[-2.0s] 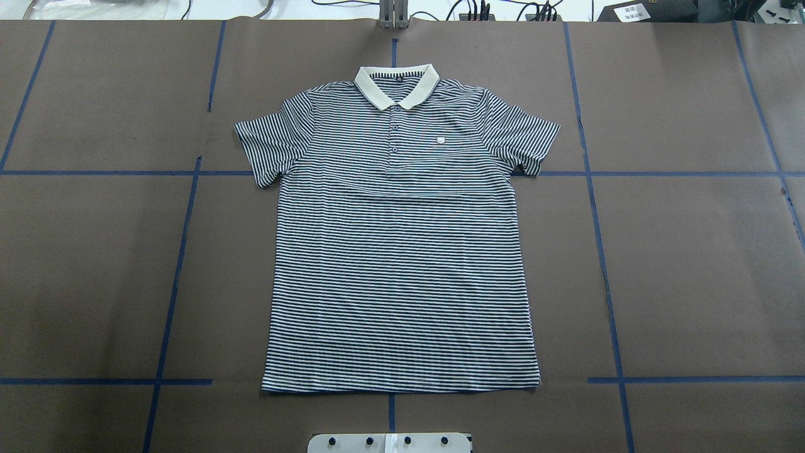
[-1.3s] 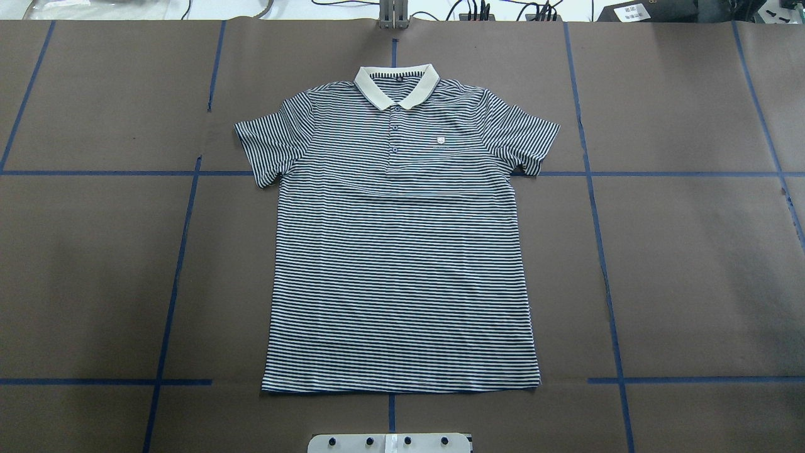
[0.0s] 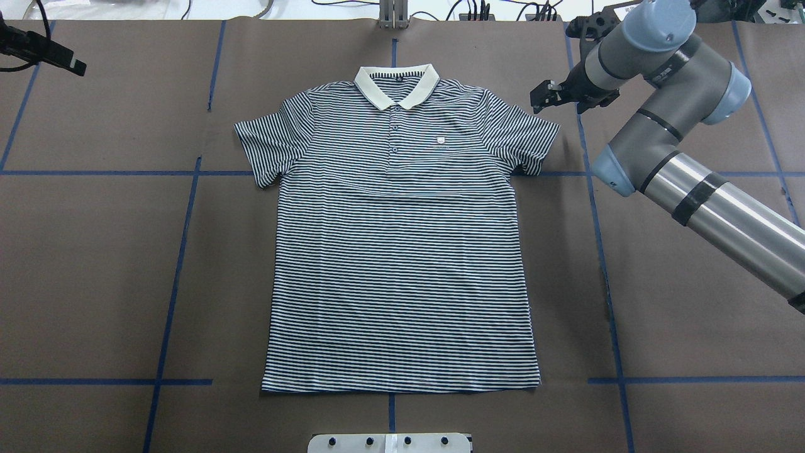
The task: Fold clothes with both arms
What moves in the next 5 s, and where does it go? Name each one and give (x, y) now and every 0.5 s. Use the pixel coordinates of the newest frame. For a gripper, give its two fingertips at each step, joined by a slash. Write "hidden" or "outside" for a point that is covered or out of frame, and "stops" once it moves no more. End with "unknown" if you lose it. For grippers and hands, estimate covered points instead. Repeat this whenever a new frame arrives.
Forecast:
robot's left gripper: (38, 59)/(80, 70) (73, 59)/(116, 65) (76, 57)/(119, 63) (76, 58)/(119, 64) (76, 58)/(119, 64) (75, 58)/(118, 64) (75, 59)/(117, 65) (74, 57)/(116, 64) (96, 62)/(139, 66) (181, 105)/(225, 98) (205, 127)/(247, 116)
robot's right gripper: (538, 109)/(578, 110) (529, 126)/(568, 125) (533, 132)/(567, 129) (536, 130)/(561, 128) (539, 120)/(540, 120) (523, 113)/(524, 113) (476, 115)/(476, 115) (440, 109)/(442, 109) (417, 107)/(452, 105) (431, 108)/(478, 109) (481, 127)/(531, 130)

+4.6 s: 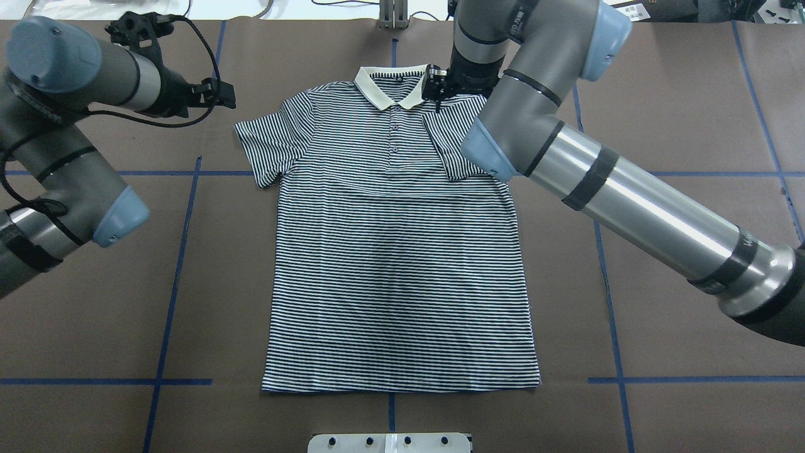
robot's left gripper: (188, 111)/(231, 103) (208, 129)/(249, 118) (224, 139)/(263, 127) (229, 138)/(263, 129) (245, 131)/(256, 128) (264, 116)/(265, 116) (299, 113)/(300, 112) (342, 112)/(343, 112) (336, 111)/(363, 99) (304, 134)/(346, 123) (249, 160)/(299, 160)
robot's right gripper: (441, 111)/(489, 113) (486, 130)/(535, 133) (493, 133)/(543, 136) (493, 133)/(543, 136) (496, 135)/(545, 138) (501, 138)/(550, 141) (507, 140)/(555, 143) (509, 141)/(557, 145) (510, 142)/(557, 145) (509, 146)/(556, 152) (511, 234)/(561, 242)

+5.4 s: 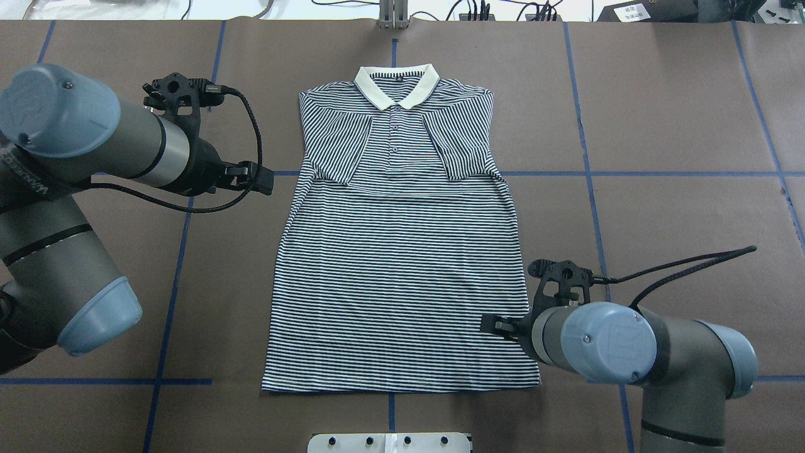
robot's left gripper: (218, 186)/(269, 188) (217, 187)/(269, 188) (220, 187)/(272, 187) (220, 188)/(273, 187) (222, 192)/(274, 189) (249, 269)/(298, 252) (257, 362)/(303, 337) (248, 379)/(294, 353) (245, 393)/(292, 367) (246, 397)/(288, 374) (263, 389)/(275, 382)
robot's right gripper: (494, 323)/(543, 334) (507, 354)/(555, 365) (509, 361)/(557, 372) (523, 369)/(540, 373) (531, 371)/(532, 371) (525, 369)/(526, 369) (518, 366)/(519, 366) (517, 359)/(518, 359) stops

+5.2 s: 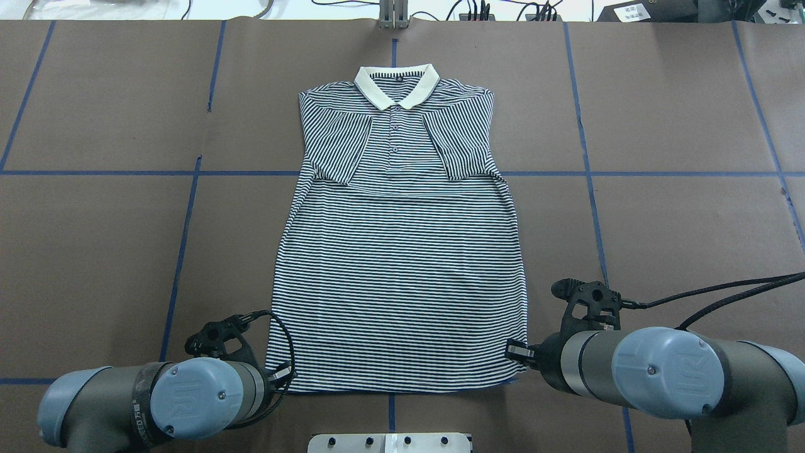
striped polo shirt: (399, 238) (399, 238) (401, 249) (402, 288) (398, 315) (396, 298) (397, 271) (397, 246) (395, 232) stops
robot's left gripper: (268, 386)/(271, 384) (273, 379)/(274, 378) (271, 383)/(272, 382) outside outside (244, 405)/(245, 404) (251, 313)/(252, 313) (259, 236)/(260, 236) (250, 196)/(251, 196) (260, 190)/(261, 190) (269, 185)/(270, 185)
robot's right gripper: (521, 356)/(522, 357) (520, 357)/(521, 358) (533, 378)/(534, 378) (555, 429)/(556, 429) (556, 428)/(557, 429) (529, 335)/(530, 335) (520, 237)/(521, 237) (510, 167)/(511, 167) (508, 146)/(509, 146) (506, 141)/(507, 141) (502, 140)/(503, 140)

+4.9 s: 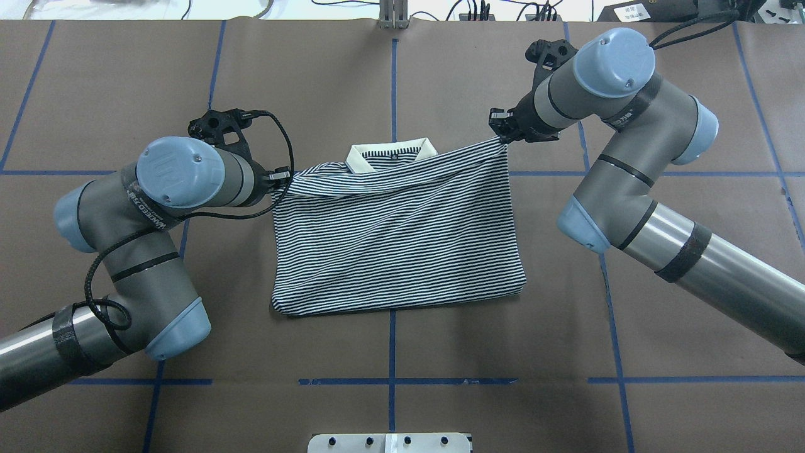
striped polo shirt: (398, 230) (396, 233) (396, 233) (396, 233) (396, 233) (396, 233) (396, 233) (396, 233) (396, 233) (404, 238) (429, 261)
robot's left gripper: (270, 187)/(271, 187) (258, 174)/(270, 171) (240, 176)/(285, 162) (249, 180)/(295, 166) (253, 178)/(300, 163) stops
robot's right gripper: (503, 139)/(503, 140) (497, 141)/(508, 143) (484, 138)/(525, 147) (494, 181)/(537, 195) (491, 233)/(535, 250) (492, 250)/(536, 266) (488, 263)/(533, 278) (490, 274)/(534, 288) (498, 282)/(527, 291) (514, 292)/(515, 293) (552, 331)/(553, 332)

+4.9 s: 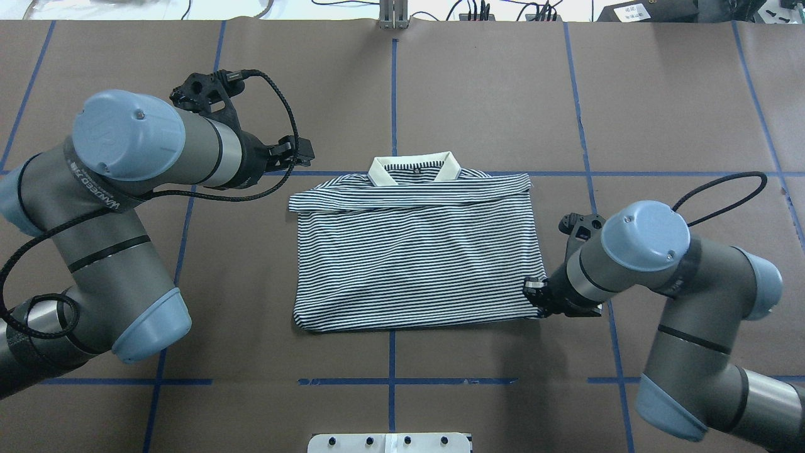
striped polo shirt: (418, 248) (455, 295) (463, 316) (463, 316) (463, 316) (463, 316) (462, 315) (462, 315) (451, 304) (432, 284) (426, 274)
robot's left gripper: (256, 177)/(305, 160) (259, 177)/(308, 161) (266, 190)/(315, 175) (285, 263)/(333, 241) (308, 348)/(350, 316) (314, 355)/(353, 324) (316, 349)/(346, 324) (332, 331)/(334, 329) (318, 282)/(319, 280) (310, 217)/(311, 215) (324, 151)/(326, 150)
robot's right gripper: (540, 312)/(541, 312) (562, 404)/(564, 404) (546, 428)/(572, 437) (518, 358)/(568, 380) (508, 294)/(556, 316) (508, 273)/(555, 296) (508, 272)/(555, 294) (508, 271)/(555, 294) (510, 269)/(557, 292) (512, 263)/(559, 287) (513, 262)/(560, 286)

